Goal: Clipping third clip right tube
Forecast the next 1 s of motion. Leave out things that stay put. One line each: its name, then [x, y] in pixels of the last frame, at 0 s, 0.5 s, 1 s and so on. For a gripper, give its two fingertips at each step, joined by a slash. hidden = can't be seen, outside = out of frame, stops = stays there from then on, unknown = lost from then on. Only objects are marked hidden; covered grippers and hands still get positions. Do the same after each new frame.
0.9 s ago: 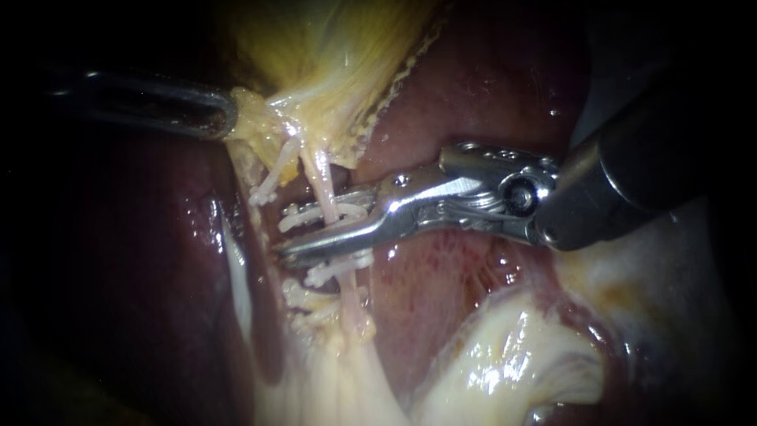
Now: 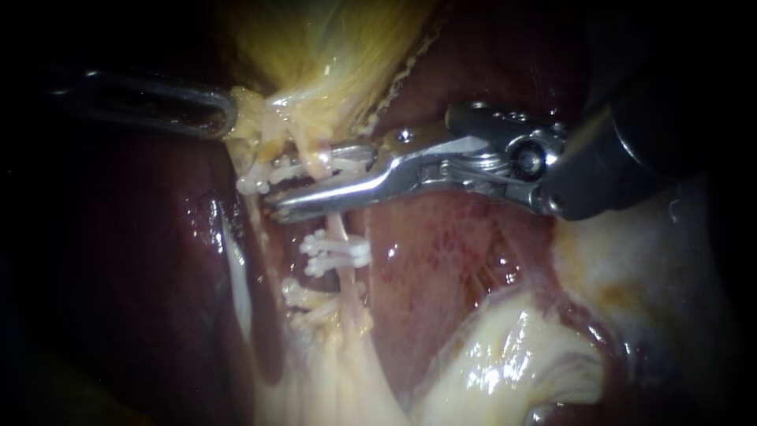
right gripper: [270, 167]/[265, 209] [273, 164]/[269, 207] [271, 169]/[265, 186]

